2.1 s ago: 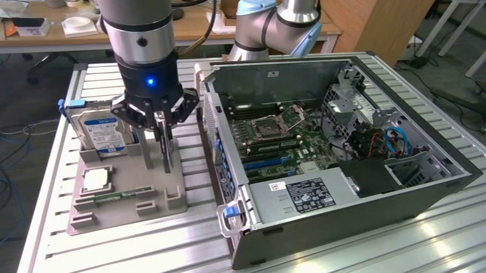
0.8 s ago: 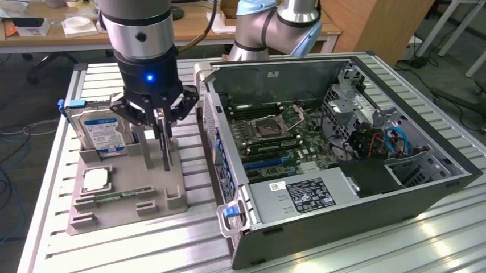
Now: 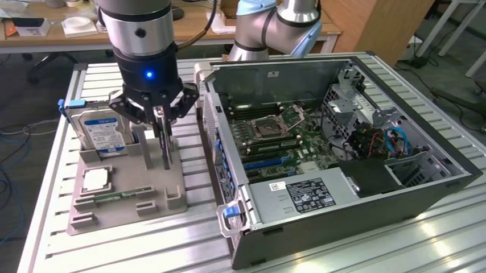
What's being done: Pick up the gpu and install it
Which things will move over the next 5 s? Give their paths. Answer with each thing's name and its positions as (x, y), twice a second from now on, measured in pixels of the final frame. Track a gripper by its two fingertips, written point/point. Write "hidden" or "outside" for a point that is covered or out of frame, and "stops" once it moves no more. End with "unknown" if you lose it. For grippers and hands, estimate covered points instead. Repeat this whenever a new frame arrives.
graphics card: (163, 138) (163, 136) (163, 135) (163, 133) (163, 132) (163, 131) (162, 130) (162, 129) stops
gripper: (168, 135)/(159, 136) (168, 133)/(159, 135) (168, 132)/(158, 134) (168, 131)/(158, 132) (167, 130)/(158, 131) (167, 129)/(158, 130) (167, 128)/(158, 130) stops

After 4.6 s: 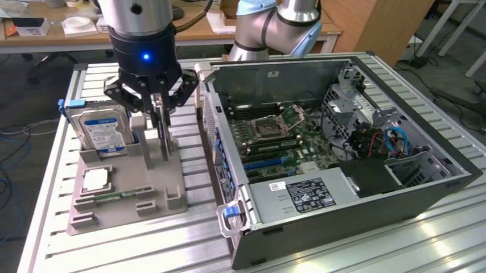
graphics card: (162, 127) (161, 126) (161, 125) (161, 124) (161, 123) (160, 122) (160, 121) (160, 120) stops

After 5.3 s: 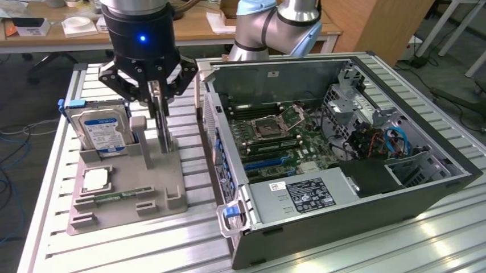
graphics card: (159, 116) (159, 115) (159, 113) (159, 112) (159, 111) (158, 109) (158, 109) (158, 108) stops
gripper: (165, 116)/(155, 117) (165, 114)/(155, 116) (164, 113)/(154, 114) (164, 113)/(154, 114) (164, 113)/(154, 114) (164, 111)/(154, 113) (164, 111)/(154, 112) (164, 110)/(154, 111) (164, 109)/(153, 111) stops

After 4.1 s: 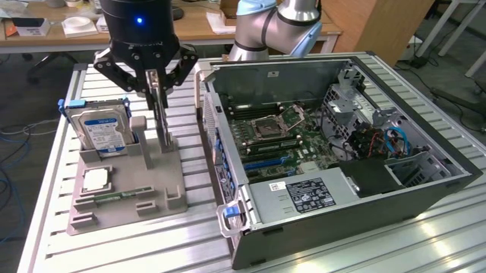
graphics card: (158, 106) (158, 105) (158, 104) (157, 103) (157, 101) (157, 100) (156, 98) (156, 96) (156, 94) stops
gripper: (164, 109)/(153, 110) (163, 107)/(153, 108) (163, 106)/(153, 107) (163, 105)/(153, 107) (163, 104)/(152, 106) (163, 104)/(152, 105) (163, 102)/(152, 104) (162, 100)/(152, 101) (162, 98)/(151, 99) stops

